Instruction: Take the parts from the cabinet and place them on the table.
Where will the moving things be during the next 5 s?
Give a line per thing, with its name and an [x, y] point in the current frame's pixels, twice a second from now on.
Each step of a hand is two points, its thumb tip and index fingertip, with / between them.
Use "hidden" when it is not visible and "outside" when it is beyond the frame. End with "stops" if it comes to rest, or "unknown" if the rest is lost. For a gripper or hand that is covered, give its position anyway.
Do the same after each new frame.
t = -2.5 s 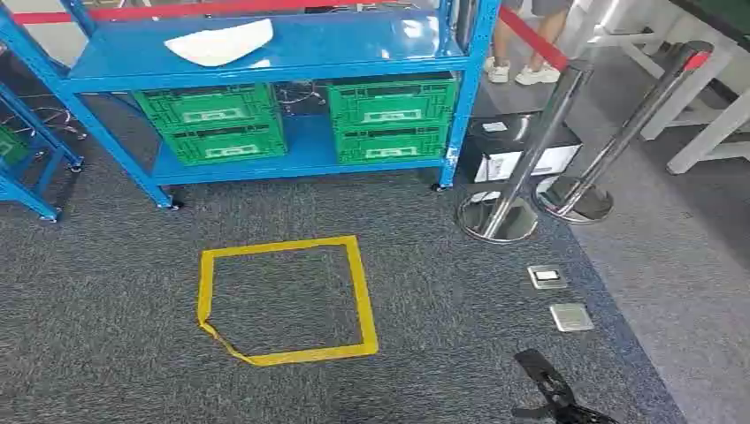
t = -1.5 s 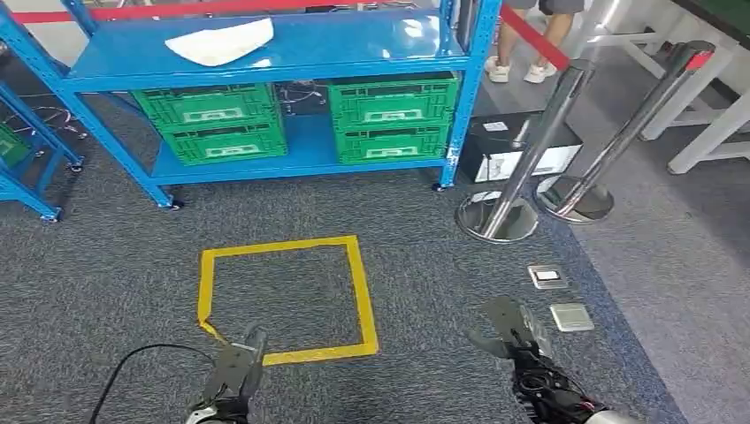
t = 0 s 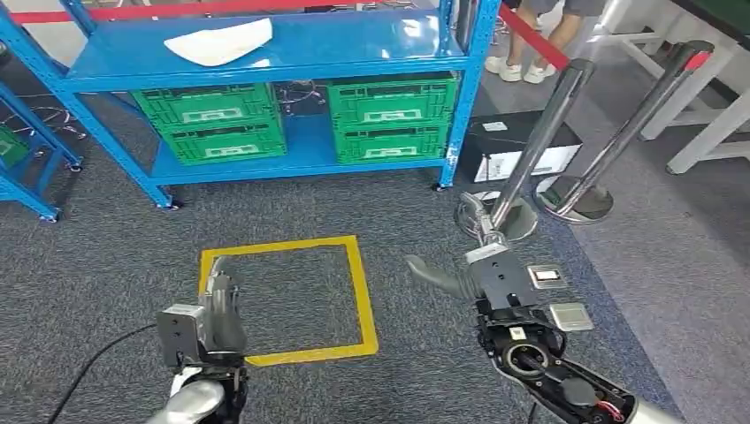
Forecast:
white plastic shell part: [223, 42] [223, 42] [223, 43] [223, 46] [162, 57] [155, 69] [150, 76] [141, 77] [156, 79] [195, 82] [234, 85]
left robot hand: [220, 276]/[227, 258] [217, 268]/[226, 248] [221, 265]/[231, 245] [226, 265]/[236, 245] [207, 269]/[217, 246] [202, 268]/[213, 245] [204, 268]/[212, 245] [193, 271]/[201, 246] stops
right robot hand: [407, 258]/[462, 194] [406, 256]/[460, 193] [406, 256]/[460, 192] [409, 258]/[465, 196] [398, 255]/[454, 192] [402, 258]/[455, 193] [418, 247]/[457, 196] [442, 237]/[451, 194] [459, 237]/[452, 194] stops

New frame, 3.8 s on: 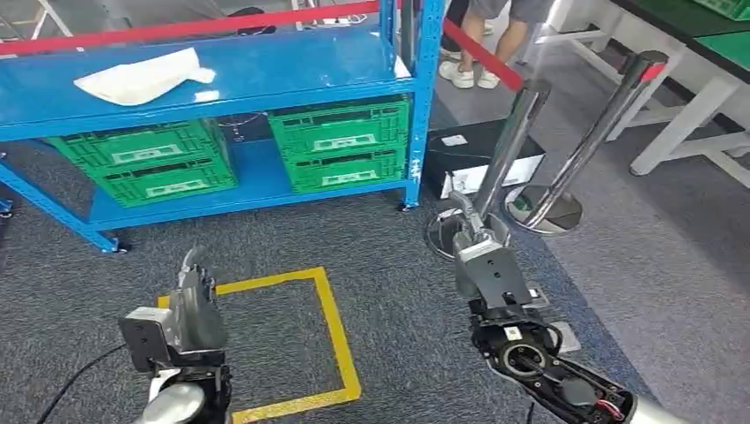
white plastic shell part: [141, 77] [180, 80] [219, 84] [258, 87] [284, 97] [357, 101] [335, 111] [302, 119] [367, 131] [356, 145] [420, 165]
right robot hand: [458, 237]/[451, 193] [461, 238]/[454, 194] [463, 239]/[457, 195] [465, 240]/[461, 196] [454, 239]/[444, 193] [471, 242]/[465, 197] [464, 240]/[456, 193] [452, 239]/[445, 192] [470, 242]/[462, 196] [461, 240]/[454, 194] [473, 241]/[468, 196]

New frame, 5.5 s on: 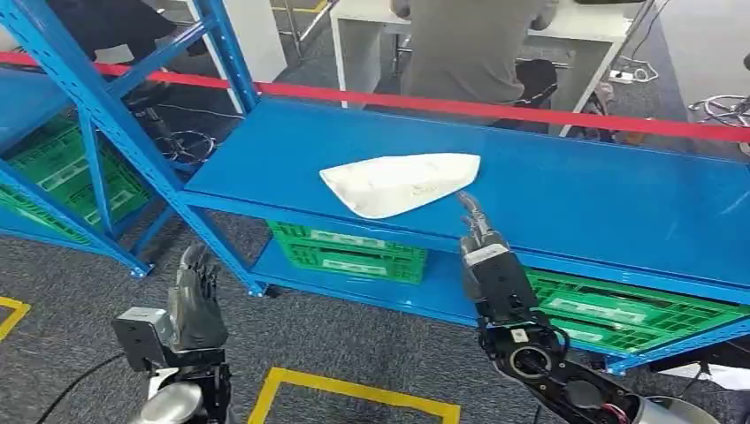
white plastic shell part: [397, 183] [401, 191] [405, 199] [408, 206] stops
left robot hand: [185, 271]/[199, 245] [182, 274]/[195, 248] [179, 278]/[190, 251] [176, 281]/[185, 254] [170, 283]/[180, 256] [164, 285]/[174, 258] [161, 285]/[171, 258] [165, 281]/[177, 254] [166, 281]/[178, 254] [172, 280]/[184, 253] [177, 279]/[190, 252]
right robot hand: [466, 239]/[459, 193] [491, 225]/[522, 174] [516, 210]/[584, 155] [539, 196]/[635, 139] [555, 183]/[641, 136] [571, 170]/[647, 133] [570, 161]/[634, 132] [513, 171]/[558, 134] [502, 180]/[542, 139] [511, 182]/[550, 148] [519, 185]/[558, 157]

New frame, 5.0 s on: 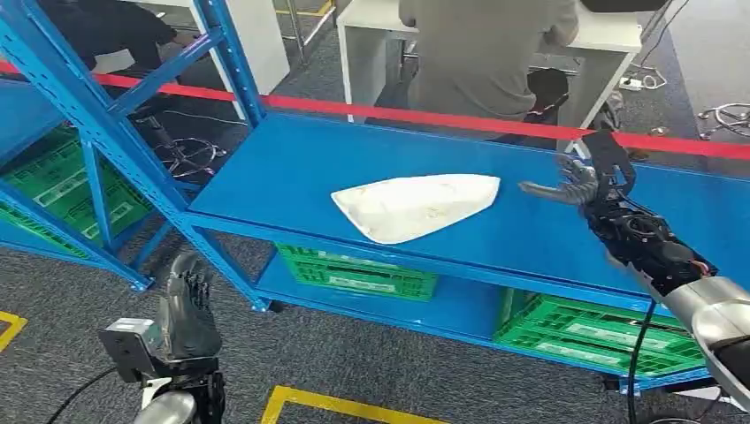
left robot hand: [177, 279]/[190, 252] [179, 279]/[191, 253] [180, 280]/[192, 256] [179, 287]/[190, 263] [178, 292]/[189, 267] [178, 291]/[187, 266] [176, 286]/[186, 263] [175, 283]/[186, 260] [178, 281]/[189, 258] [183, 283]/[195, 259] [186, 285]/[199, 260]
right robot hand: [519, 185]/[558, 157] [509, 187]/[544, 156] [498, 190]/[529, 157] [482, 194]/[511, 162] [471, 196]/[499, 164] [468, 195]/[494, 166] [491, 194]/[522, 168] [509, 199]/[541, 175] [508, 197]/[540, 172] [500, 191]/[532, 164] [494, 186]/[527, 158]

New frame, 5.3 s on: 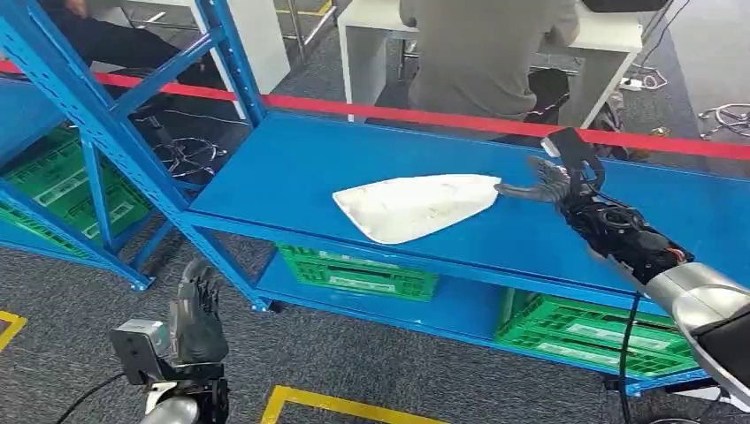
white plastic shell part: [413, 206] [413, 206] [413, 206] [413, 206] [413, 206] [413, 206] [408, 211] [398, 223] [391, 235] [402, 251] [413, 267]
left robot hand: [186, 285]/[200, 260] [188, 285]/[201, 260] [190, 283]/[203, 258] [193, 281]/[206, 257] [197, 283]/[209, 258] [200, 284]/[212, 258] [203, 285]/[216, 259] [203, 288]/[218, 261] [205, 289]/[221, 262] [208, 288]/[223, 261] [211, 287]/[225, 260]
right robot hand: [495, 186]/[529, 158] [498, 184]/[531, 157] [510, 187]/[527, 169] [519, 191]/[521, 180] [507, 191]/[521, 174] [495, 191]/[521, 167] [484, 191]/[516, 162] [475, 191]/[504, 161] [467, 191]/[494, 161] [465, 193]/[491, 162] [463, 196]/[489, 164]

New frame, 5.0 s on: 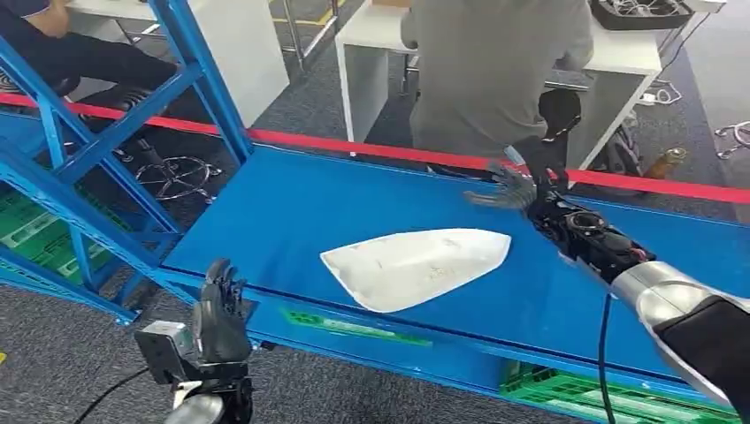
left robot hand: [211, 287]/[225, 260] [209, 288]/[222, 262] [207, 289]/[220, 264] [199, 293]/[211, 268] [189, 297]/[202, 272] [180, 301]/[192, 277] [179, 301]/[191, 276] [179, 300]/[191, 275] [180, 298]/[192, 274] [181, 294]/[194, 270] [183, 290]/[196, 267]
right robot hand: [463, 196]/[489, 164] [443, 201]/[463, 166] [423, 207]/[438, 168] [426, 217]/[443, 173] [435, 227]/[457, 179] [444, 238]/[471, 184] [456, 238]/[489, 188] [496, 232]/[529, 192] [509, 234]/[541, 195] [506, 237]/[538, 198] [496, 238]/[527, 199]

